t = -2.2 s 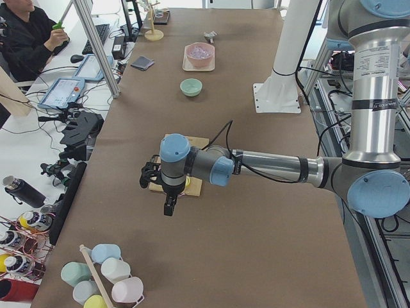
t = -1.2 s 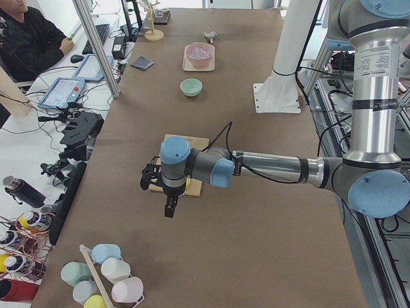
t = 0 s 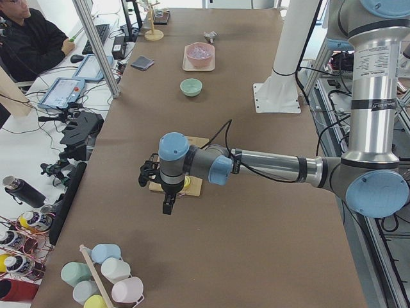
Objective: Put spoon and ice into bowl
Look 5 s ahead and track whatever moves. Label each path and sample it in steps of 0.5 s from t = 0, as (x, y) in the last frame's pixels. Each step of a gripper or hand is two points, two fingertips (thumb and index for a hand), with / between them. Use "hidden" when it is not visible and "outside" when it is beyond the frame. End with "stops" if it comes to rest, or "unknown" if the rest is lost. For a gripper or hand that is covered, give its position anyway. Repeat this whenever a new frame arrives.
robot's left gripper: (169, 211)/(175, 191) (164, 200)/(172, 180) (154, 176)/(163, 157) (154, 157)/(159, 138) (160, 143)/(162, 128) (167, 147)/(169, 133) (176, 151)/(177, 138) (178, 152)/(179, 145) (179, 153)/(180, 146) (179, 149)/(180, 146) (173, 139)/(173, 137)
robot's right gripper: (213, 5)/(214, 0) (212, 4)/outside (209, 3)/outside (208, 3)/outside (205, 4)/(206, 1) (198, 13)/(199, 10) (192, 21)/(195, 17) (189, 25)/(192, 22) (189, 27)/(192, 24) (189, 28)/(192, 25) (192, 37)/(195, 32)

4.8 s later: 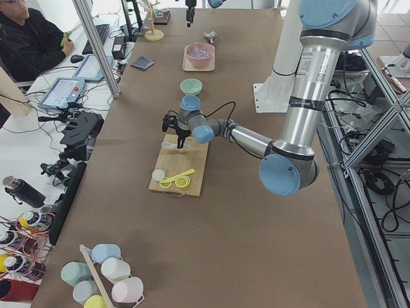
white spoon: (175, 146) (170, 138) (166, 130) (164, 122) (165, 119) (166, 117) (167, 115) (169, 114) (170, 113) (172, 111) (174, 109)
robot's left gripper: (174, 143)/(175, 140) (171, 136)/(172, 133) (170, 133)/(171, 130) (169, 126)/(169, 124) (169, 122)/(169, 120) (171, 119)/(172, 116) (172, 117)/(172, 115) (172, 117)/(173, 115) (173, 116)/(174, 114) (176, 114)/(177, 111) (178, 111)/(178, 109)
robot's right gripper: (191, 34)/(194, 30) (193, 43)/(194, 37) (191, 49)/(192, 43) (190, 53)/(192, 46) (192, 56)/(193, 49) (192, 57)/(193, 50) (191, 56)/(193, 49) (192, 55)/(193, 48) stops

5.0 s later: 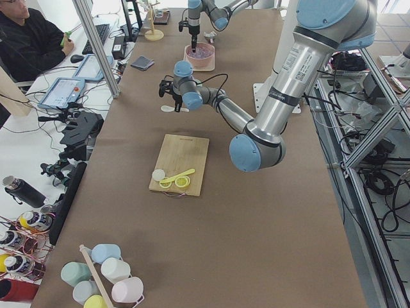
white spoon: (174, 109) (174, 109) (174, 108) (174, 108) (174, 107) (174, 106) (179, 100) (185, 93) (192, 85) (195, 84) (196, 87)
clear ice cube: (199, 52) (199, 52) (199, 52) (199, 52) (199, 52) (199, 52) (198, 49) (197, 45) (196, 42) stops
person's right hand: (66, 36)/(73, 42) (66, 36)/(73, 42) (66, 36)/(73, 42) (66, 36)/(73, 42) (66, 36)/(73, 42) (66, 36)/(73, 42) (66, 39)/(72, 44) (66, 43)/(71, 47) (65, 46)/(70, 49) (69, 50)/(74, 52) (74, 52)/(81, 56)
robot's left gripper: (178, 112)/(178, 109) (178, 111)/(179, 108) (178, 110)/(179, 108) (178, 111)/(179, 108) (178, 110)/(179, 108) (177, 109)/(178, 107) (178, 107)/(178, 105) (180, 101)/(181, 98) (198, 88)/(198, 86) (201, 83)/(201, 80) (197, 84)/(198, 79)
robot's right gripper: (194, 54)/(195, 48) (194, 53)/(195, 50) (197, 51)/(197, 48) (199, 53)/(199, 50) (199, 54)/(199, 51) (199, 54)/(199, 51) (198, 53)/(198, 51) (197, 49)/(197, 47) (197, 44)/(197, 42) (194, 43)/(195, 41) (194, 46)/(194, 44)

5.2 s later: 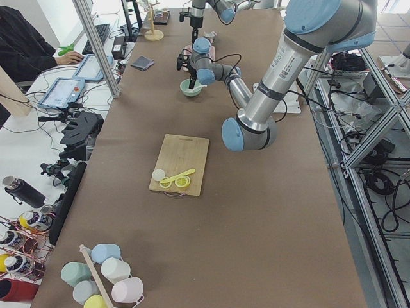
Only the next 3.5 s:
clear ice cube: (193, 44) hidden hidden hidden hidden (190, 89) stops
person's left hand: outside outside outside outside outside (95, 32)/(103, 30) (85, 38)/(93, 37) (75, 43)/(83, 45)
robot's left gripper: (192, 87)/(194, 77) (177, 93)/(182, 80) (170, 96)/(176, 83) (169, 99)/(174, 86) (159, 110)/(164, 96) (148, 140)/(154, 126) (140, 183)/(149, 165) (155, 214)/(162, 192)
robot's right gripper: (193, 49)/(193, 47) (190, 66)/(190, 64) (190, 80)/(191, 78) (190, 81)/(192, 76) (191, 58)/(192, 50) (197, 34)/(196, 25) (202, 20)/(200, 13) (205, 10)/(204, 5)

